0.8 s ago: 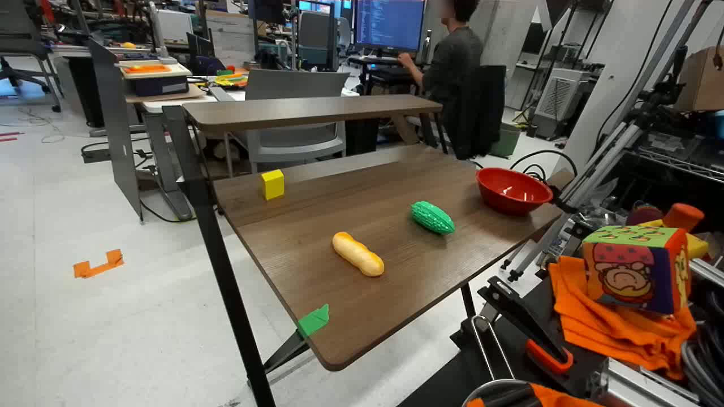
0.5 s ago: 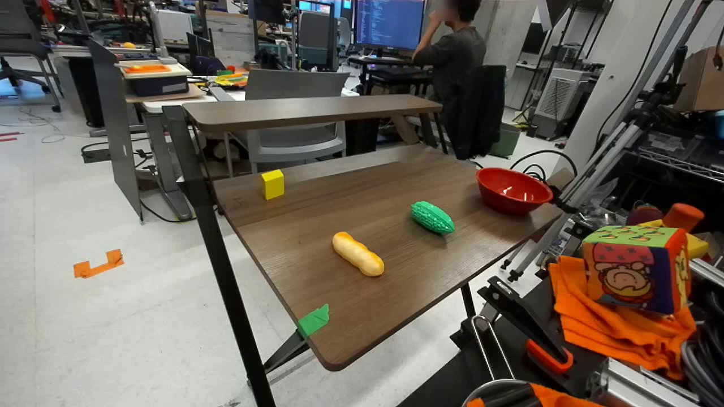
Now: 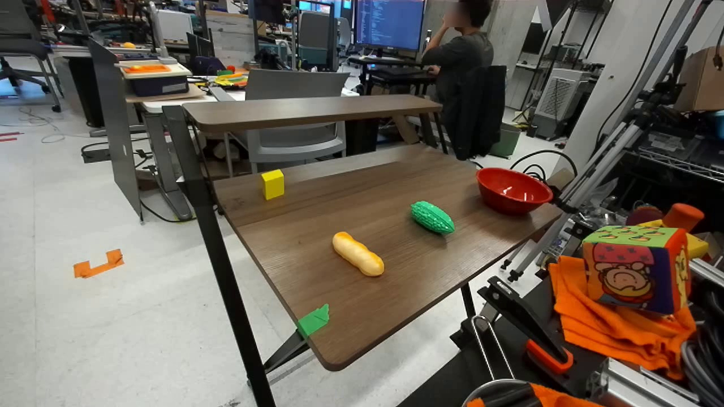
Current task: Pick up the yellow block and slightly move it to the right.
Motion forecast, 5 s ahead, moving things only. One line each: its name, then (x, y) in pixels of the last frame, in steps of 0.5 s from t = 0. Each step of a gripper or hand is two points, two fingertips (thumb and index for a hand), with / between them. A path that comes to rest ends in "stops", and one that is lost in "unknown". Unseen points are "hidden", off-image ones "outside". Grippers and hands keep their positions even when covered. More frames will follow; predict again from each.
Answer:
yellow block: (273, 184) (273, 184) (273, 184) (273, 184) (273, 184) (273, 184) (273, 184) (273, 184) (273, 184) (262, 181) (250, 178)
human hand: (453, 19)/(451, 11) (461, 20)/(461, 12) (437, 39)/(435, 34) (411, 60)/(406, 57) (399, 69)/(393, 68) stops
gripper: outside outside outside (510, 55)/(455, 51) (384, 93)/(326, 89) (324, 104)/(271, 106) (315, 146)/(269, 155) (297, 168)/(251, 180) (293, 171)/(248, 183) (285, 184)/(261, 191) (266, 179)/(244, 185)

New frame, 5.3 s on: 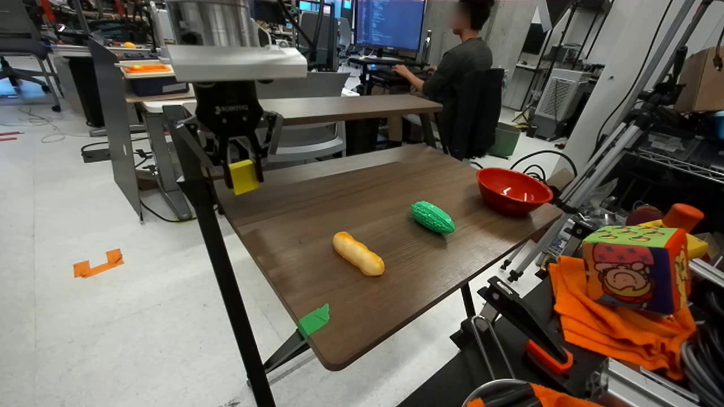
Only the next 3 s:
yellow block: (243, 176) (316, 165) (373, 167) (384, 174) (380, 182) stops
gripper: (259, 179)/(233, 185) (327, 166)/(304, 168) (395, 173)/(376, 172) (390, 179)/(372, 178) (388, 186)/(370, 187) (392, 184)/(355, 185) (451, 123)/(399, 123)

